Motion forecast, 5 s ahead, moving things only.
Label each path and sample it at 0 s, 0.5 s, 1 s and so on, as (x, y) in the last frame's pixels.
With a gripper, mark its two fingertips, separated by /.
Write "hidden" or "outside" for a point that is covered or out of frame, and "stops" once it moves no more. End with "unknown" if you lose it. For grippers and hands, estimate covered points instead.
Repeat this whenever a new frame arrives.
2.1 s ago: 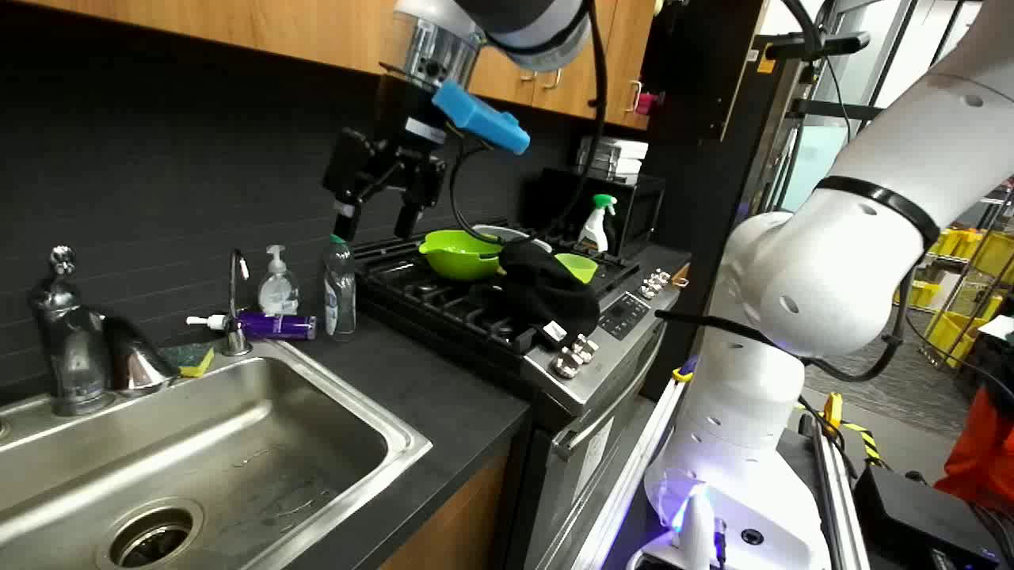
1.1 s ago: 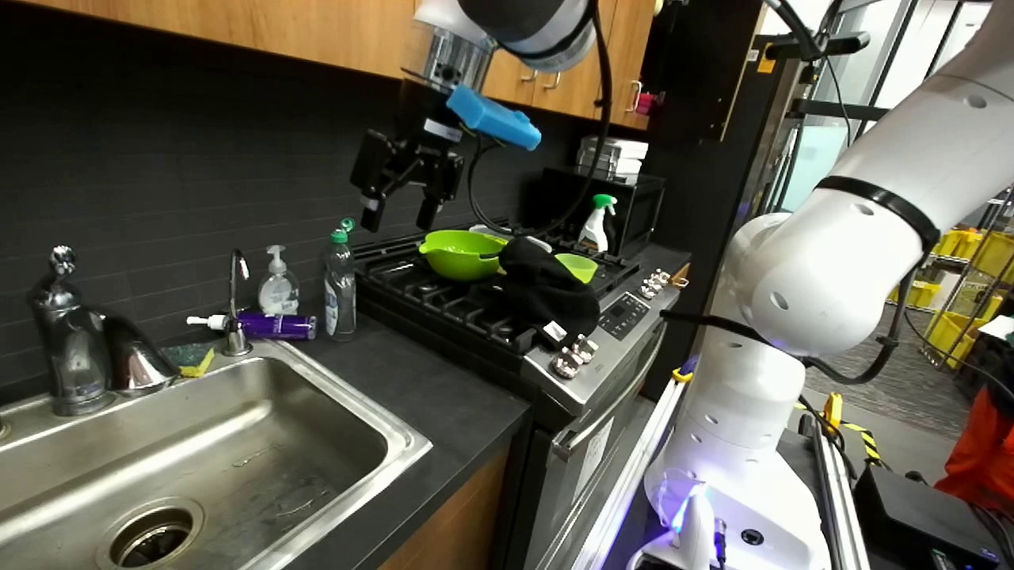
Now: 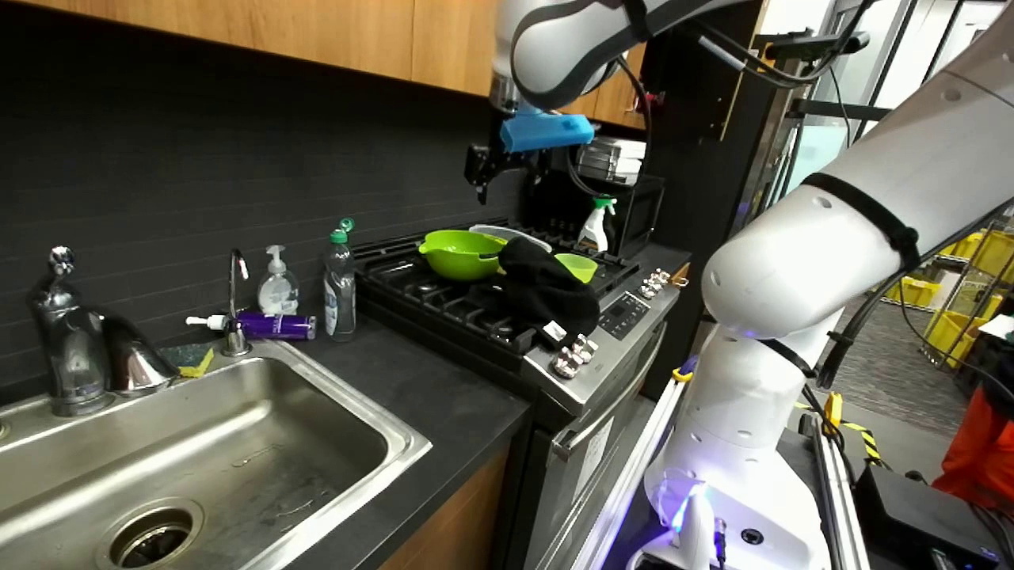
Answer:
gripper: (524, 196)/(481, 204) (559, 184)/(517, 187) (578, 187)/(536, 187) (580, 185)/(537, 184) (596, 161)/(557, 156) (603, 171)/(566, 166) (599, 172)/(563, 165) (592, 181)/(555, 176) (590, 196)/(552, 193) (593, 212)/(554, 209) (581, 219)/(545, 213)

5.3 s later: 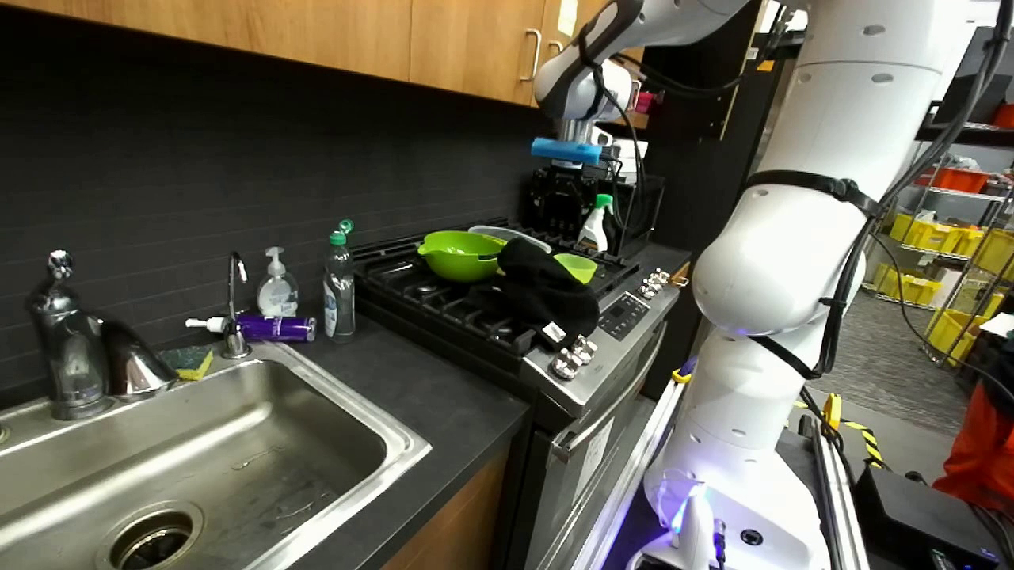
gripper: (577, 224)/(541, 217) (569, 230)/(535, 222) (559, 226)/(525, 219) (567, 227)/(533, 222) (573, 217)/(540, 214) (581, 203)/(546, 202) (580, 202)/(546, 201) (572, 200)/(538, 199) (567, 198)/(533, 197) (557, 201)/(527, 196) (556, 202)/(525, 197)

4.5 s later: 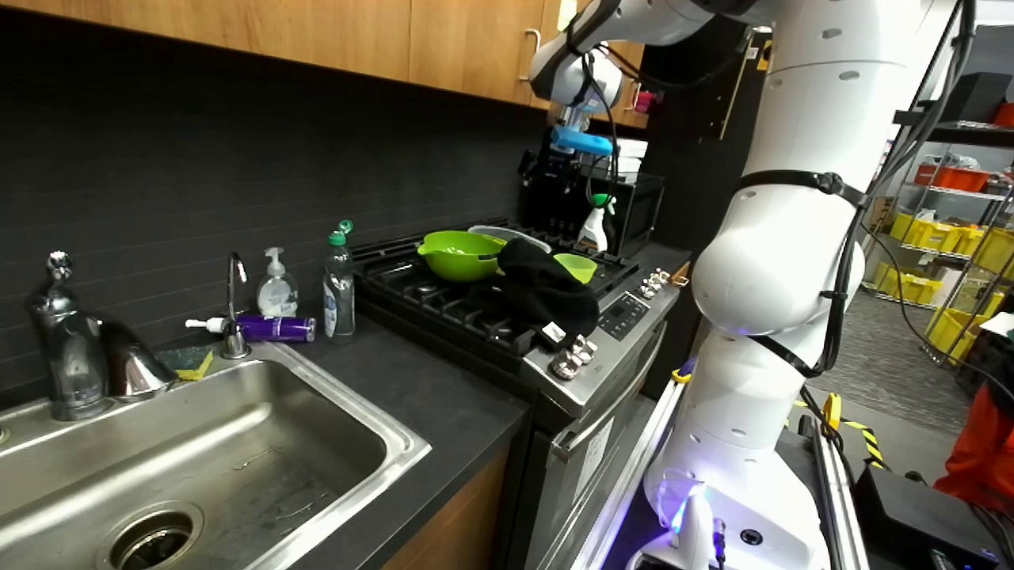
gripper: (557, 201)/(526, 196) (556, 202)/(525, 197) (550, 203)/(521, 199) (547, 207)/(520, 205) (544, 221)/(519, 220) (547, 226)/(522, 226) (550, 228)/(526, 228) (543, 233)/(519, 233) (540, 235)/(517, 236) (540, 236)/(517, 237) (550, 241)/(527, 242)

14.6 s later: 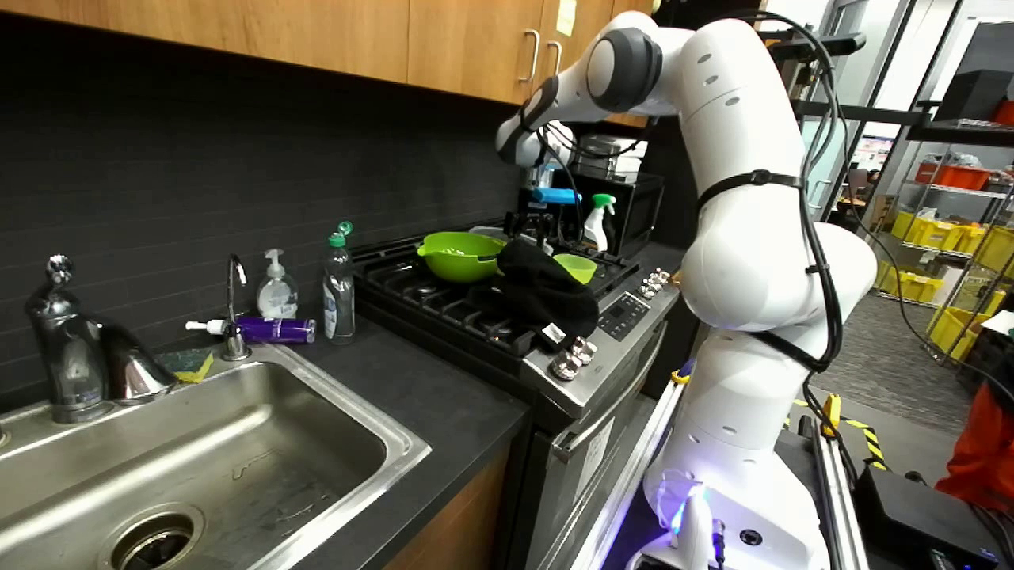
gripper: (538, 250)/(514, 251) (539, 256)/(515, 257) (539, 261)/(515, 262) (537, 262)/(515, 263) (530, 263)/(521, 264) (530, 263)/(525, 264) (530, 263)/(524, 263) (530, 251)/(525, 252) (533, 234)/(528, 235) (543, 207)/(538, 207) (556, 186)/(550, 187)

